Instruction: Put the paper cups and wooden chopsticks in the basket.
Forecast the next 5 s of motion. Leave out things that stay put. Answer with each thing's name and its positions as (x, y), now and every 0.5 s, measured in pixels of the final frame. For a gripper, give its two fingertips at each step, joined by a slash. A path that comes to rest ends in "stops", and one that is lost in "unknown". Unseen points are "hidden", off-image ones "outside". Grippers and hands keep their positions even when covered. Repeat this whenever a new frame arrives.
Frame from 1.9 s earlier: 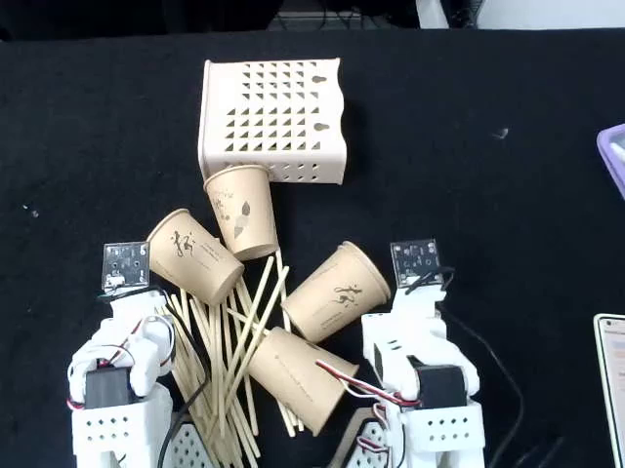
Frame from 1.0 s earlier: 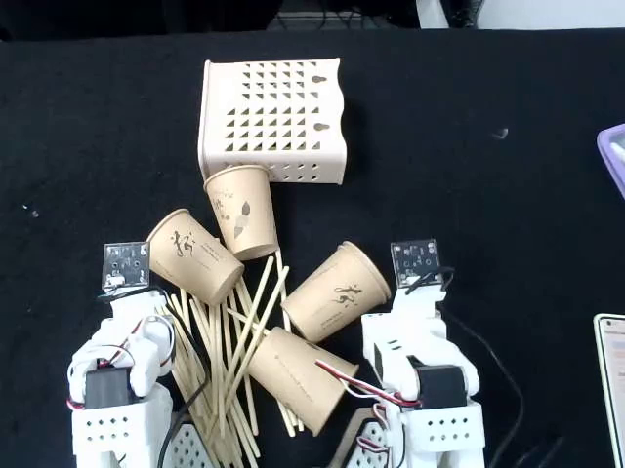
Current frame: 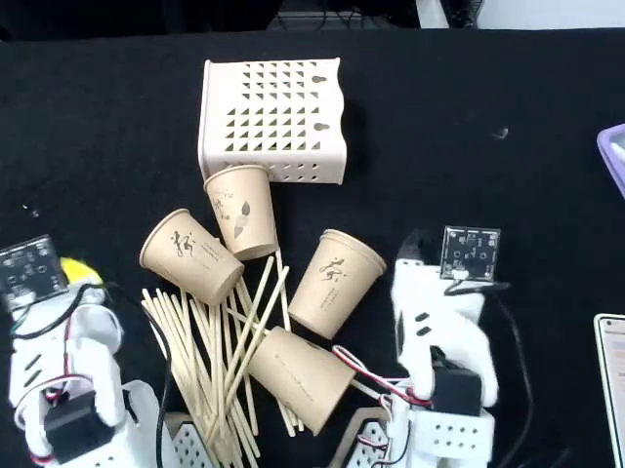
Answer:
beige plastic basket: (273, 121) (273, 121) (273, 121) (273, 121) (263, 120) (165, 97) (164, 98) (164, 98) (168, 99) (189, 100) (210, 102)
left gripper: (44, 268)/(61, 258) (19, 188)/(75, 172) (158, 204)/(166, 150) (215, 152)/(210, 117) (210, 126)/(204, 105) (146, 125)/(140, 105) (68, 97)/(61, 80) (138, 103)/(126, 88) (193, 109)/(178, 95) (192, 117)/(180, 103) (191, 125)/(182, 111)
right gripper: (414, 232)/(428, 232) (438, 207)/(475, 195) (397, 201)/(437, 191) (386, 213)/(423, 206) (385, 218)/(421, 211) stops

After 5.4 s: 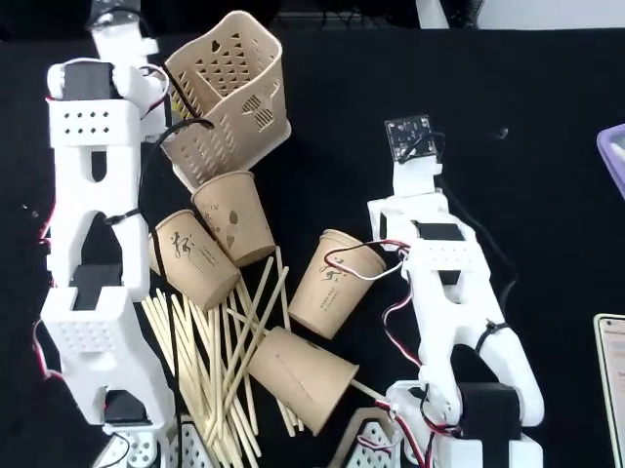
beige plastic basket: (227, 103) (229, 133) stops
brown paper cup: (336, 283) (336, 283) (336, 283) (336, 283) (336, 283) (335, 284) (329, 293) (355, 269) (366, 257) (366, 168) (309, 57)
brown paper cup: (302, 378) (302, 378) (303, 377) (303, 377) (303, 377) (303, 377) (301, 382) (296, 392) (296, 392) (302, 384) (307, 379)
paper cup with leaf print: (233, 217) (240, 233) stops
left gripper: (190, 132)/(184, 117) (187, 128)/(188, 110) (164, 105)/(170, 80) (125, 149)/(128, 131) (137, 238)/(138, 226) (146, 276)/(148, 262) (145, 278)/(148, 266) (143, 275)/(146, 263) stops
right gripper: (385, 218)/(421, 212) (387, 204)/(425, 198) (381, 210)/(420, 196) (347, 267)/(382, 242) (337, 271)/(371, 246) (338, 280)/(370, 253) (343, 283)/(361, 265) (365, 260)/(379, 247) (374, 250)/(387, 239) (391, 152)/(404, 138) (342, 31)/(355, 18)

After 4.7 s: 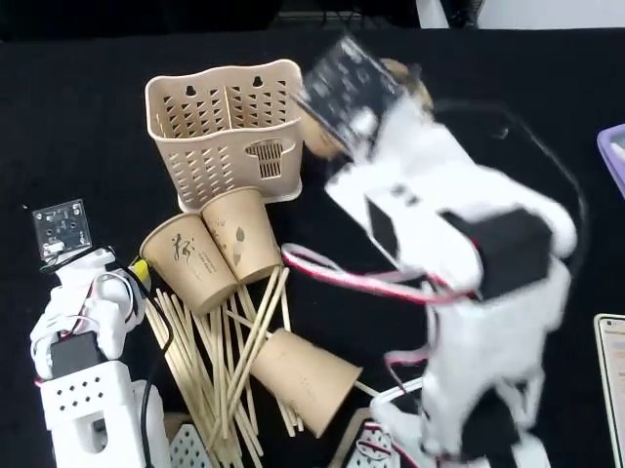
brown paper cup: (366, 108) (295, 72) (263, 109) stops
right gripper: (402, 86)/(416, 70) (325, 51)/(339, 38) (283, 99)/(297, 90) (356, 73)/(415, 34) (342, 346)/(361, 317) (321, 389)/(341, 360) (320, 398)/(339, 369) (319, 393)/(338, 364) (326, 388)/(339, 355) (328, 385)/(342, 354) (323, 396)/(336, 364)

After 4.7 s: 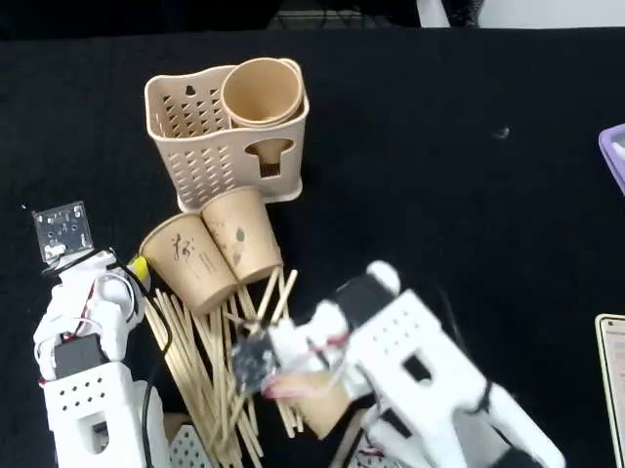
brown paper cup: (308, 382) (302, 383) (296, 383) (295, 384) (296, 384) (294, 384) (294, 385) (295, 385) (295, 385) (295, 385) (323, 353)
wooden chopstick: (306, 355) (306, 352) (306, 350) (306, 349) (306, 349) (306, 349) (306, 349) (306, 349) (306, 349) (306, 349) (321, 324)
wooden chopstick: (259, 355) (255, 354) (251, 352) (250, 352) (250, 352) (250, 352) (250, 352) (250, 352) (250, 352) (250, 352) (268, 333)
left gripper: (142, 270)/(145, 257) (142, 270)/(145, 257) (142, 270)/(145, 257) (142, 270)/(145, 257) (142, 270)/(145, 257) (142, 270)/(145, 257) (116, 264)/(124, 258) (83, 257)/(99, 258) (81, 256)/(97, 256) (75, 256)/(90, 257) (75, 256)/(90, 257)
right gripper: (327, 385)/(344, 356) (320, 403)/(330, 369) (314, 421)/(317, 382) (309, 418)/(314, 381) (305, 409)/(314, 375) (312, 427)/(312, 391) (311, 417)/(316, 382) (309, 395)/(322, 363) (314, 366)/(324, 336) (298, 402)/(303, 371) (342, 333)/(353, 307)

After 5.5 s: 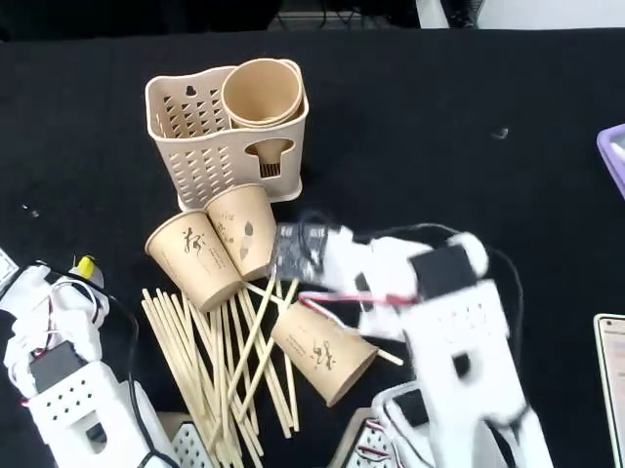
brown paper cup: (324, 352) (324, 351) (321, 347) (314, 338) (308, 330) (292, 264) (273, 183) (255, 102) (260, 97) (266, 91) (267, 83)
wooden chopstick: (273, 334) (273, 334) (274, 335) (276, 336) (277, 337) (300, 363) (328, 395) (355, 427) stops
right gripper: (366, 317)/(376, 285) (352, 353)/(362, 327) (343, 370)/(353, 349) (343, 358)/(350, 340) (342, 346)/(348, 331) (325, 268)/(333, 255) (304, 174)/(314, 163) (283, 80)/(296, 70) (284, 76)/(297, 67) (285, 71)/(298, 63) (286, 66)/(299, 59)

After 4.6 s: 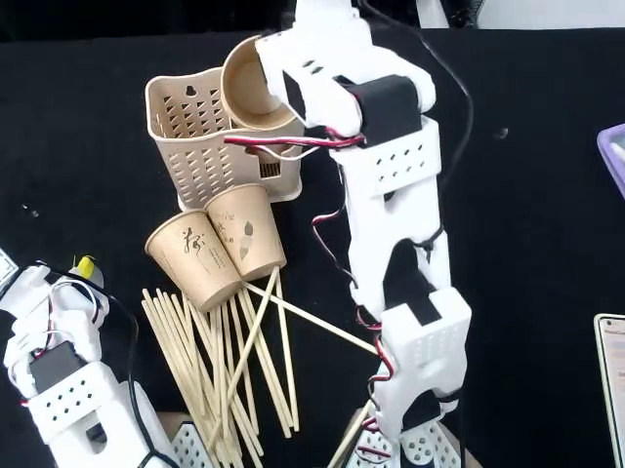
brown paper cup: (267, 90) (267, 81) (267, 72) (261, 100) stops
brown paper cup: (193, 259) (193, 259) (193, 259) (193, 259) (193, 259) (193, 259) (198, 267) (205, 281) (213, 287) (220, 283) (227, 280)
paper cup with leaf print: (245, 231) (245, 231) (245, 231) (245, 231) (245, 231) (245, 231) (245, 231) (245, 231) (248, 230) (256, 228) (265, 226)
left gripper: (75, 256)/(90, 257) (75, 256)/(90, 257) (75, 256)/(90, 257) (75, 256)/(90, 257) (75, 256)/(90, 257) (88, 236)/(112, 232) (114, 241)/(137, 230) (148, 262)/(164, 244) (172, 280)/(186, 258) (183, 293)/(198, 274) (193, 306)/(211, 291)
right gripper: (285, 70)/(298, 62) (286, 65)/(299, 58) (287, 60)/(300, 54) (291, 70)/(317, 60) (337, 68)/(376, 57) (353, 190)/(388, 180) (358, 244)/(392, 234) (357, 252)/(390, 243) (355, 257)/(389, 248) stops

